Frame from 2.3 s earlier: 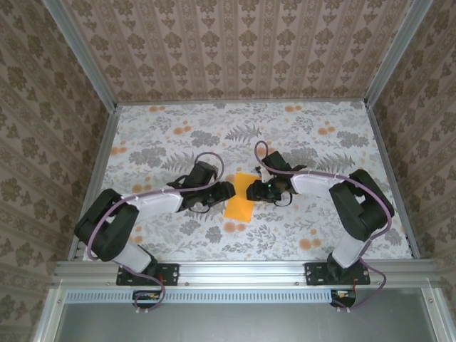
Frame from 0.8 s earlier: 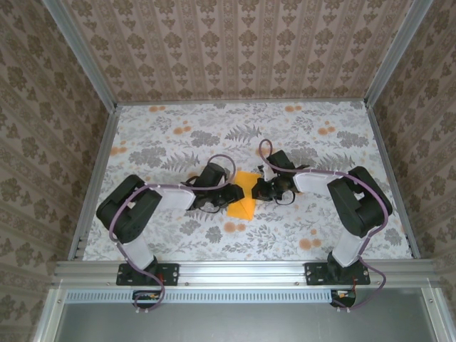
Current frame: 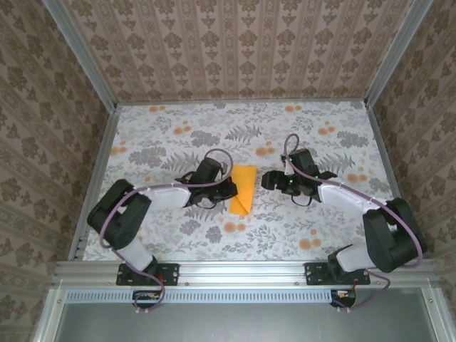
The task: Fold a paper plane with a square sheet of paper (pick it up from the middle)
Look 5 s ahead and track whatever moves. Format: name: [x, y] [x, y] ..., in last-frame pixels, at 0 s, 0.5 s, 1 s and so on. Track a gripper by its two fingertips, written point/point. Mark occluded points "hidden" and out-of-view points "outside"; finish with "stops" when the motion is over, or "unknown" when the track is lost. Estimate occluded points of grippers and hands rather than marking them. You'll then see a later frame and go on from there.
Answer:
orange paper sheet: [242, 190] [231, 185] [220, 180] [209, 175] [221, 178] [225, 179] [231, 185] [238, 191] [246, 197] stops
robot's left gripper: [236, 192]/[236, 192] [211, 171]/[212, 171] [213, 174]/[213, 174] [224, 180]/[227, 182] [228, 178]/[239, 183] [203, 164]/[226, 161] [160, 182]/[181, 170] [159, 182]/[178, 169] [178, 182]/[196, 173] [227, 184]/[233, 182] [234, 190]/[239, 189]
robot's right gripper: [263, 183]/[278, 187] [275, 178]/[296, 183] [289, 175]/[310, 185] [292, 173]/[313, 184] [292, 174]/[314, 185] [271, 178]/[286, 184] [217, 179]/[225, 180] [209, 186]/[216, 186] [231, 209]/[240, 206] [253, 199]/[268, 201] [255, 204]/[268, 208]

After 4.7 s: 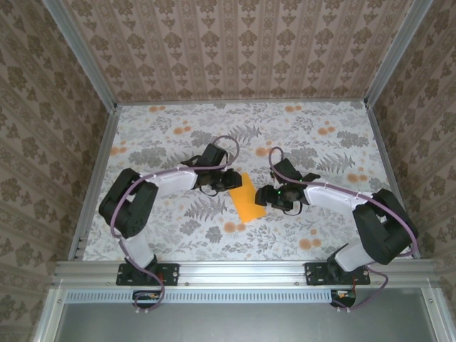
robot's right gripper: [257, 202]/[271, 206] [255, 207]/[267, 210] [255, 209]/[265, 212] [258, 210]/[260, 211] [250, 204]/[250, 205] [243, 200]/[244, 200] stops

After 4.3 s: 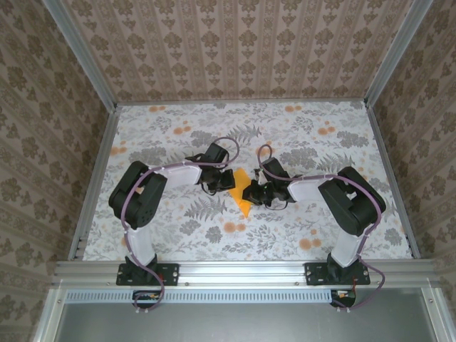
robot's left gripper: [231, 187]/[232, 187] [231, 188]/[232, 187] [231, 187]/[233, 187] [232, 187]/[233, 187] [231, 187]/[233, 187] [229, 186]/[230, 186] [238, 196]/[238, 196] [236, 199]/[236, 199] stops
robot's right gripper: [242, 199]/[243, 199] [242, 199]/[243, 200] [241, 200]/[242, 200] [240, 200]/[241, 201] [237, 198]/[242, 201] [241, 200]/[242, 200] [242, 200]/[242, 200] [242, 200]/[242, 200] [244, 207]/[244, 207] [245, 213]/[245, 213] [245, 218]/[245, 218]

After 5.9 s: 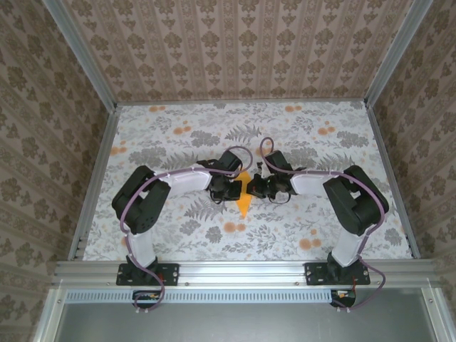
robot's left gripper: [234, 198]/[235, 198] [234, 195]/[236, 195] [242, 198]/[245, 198] [242, 206]/[243, 206] [240, 206]/[240, 206] [240, 205]/[240, 205] [239, 206]/[240, 206] [239, 206]/[239, 206] [239, 207]/[239, 207] [238, 209]/[238, 209] [237, 212]/[238, 212]
robot's right gripper: [246, 193]/[246, 193] [250, 194]/[250, 194] [250, 193]/[250, 193] [250, 193]/[250, 193] [250, 193]/[250, 193] [245, 196]/[245, 196] [247, 196]/[247, 196] [259, 182]/[259, 182] [245, 194]/[245, 194] stops

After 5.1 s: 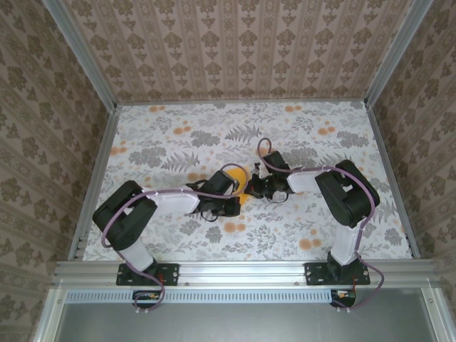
orange paper sheet: [237, 187] [241, 189] [244, 191] [247, 193] [247, 193] [246, 193] [246, 193] [246, 193] [244, 193] [249, 182] [255, 186]
robot's left gripper: [237, 213]/[237, 213] [231, 217]/[231, 217] [239, 205]/[240, 205] [235, 202]/[236, 202] [235, 202]/[235, 202] [234, 202]/[235, 202] [234, 194]/[234, 194] [235, 197]/[235, 197] [230, 200]/[230, 200] [217, 190]/[228, 189] [235, 191]/[246, 197]
robot's right gripper: [245, 193]/[245, 193] [248, 197]/[248, 197] [253, 197]/[256, 199] [259, 197]/[265, 200] [256, 196]/[263, 199] [255, 196]/[261, 199] [250, 193]/[255, 197] [248, 194]/[253, 197] [247, 197]/[250, 199] [252, 188]/[252, 188] [259, 192]/[259, 192]

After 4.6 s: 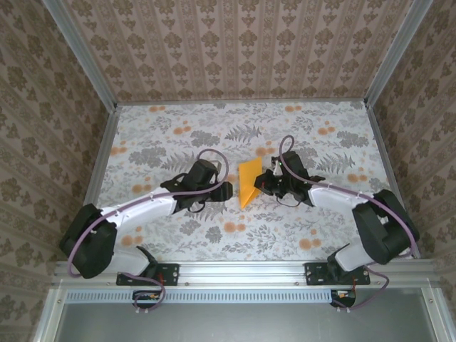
orange paper sheet: [250, 180] [256, 188] [259, 191] [259, 192] [259, 193] [259, 193] [260, 193] [260, 194] [260, 194] [260, 193] [257, 192]
robot's left gripper: [217, 190]/[229, 190] [237, 191]/[247, 197] [244, 197]/[251, 204] [246, 202]/[249, 206] [247, 202]/[248, 203] [245, 202]/[246, 203] [246, 203]/[246, 203] [245, 206]/[246, 207] [245, 207]/[246, 208] [252, 198]/[255, 203] [250, 199]/[251, 200]
robot's right gripper: [253, 185]/[253, 185] [258, 193]/[258, 193] [258, 195]/[258, 195] [257, 195]/[257, 195] [255, 186]/[263, 197] [257, 193]/[263, 199] [257, 192]/[266, 199] [262, 191]/[270, 200] [264, 194]/[265, 196] [263, 195]/[264, 196] [261, 187]/[270, 197]

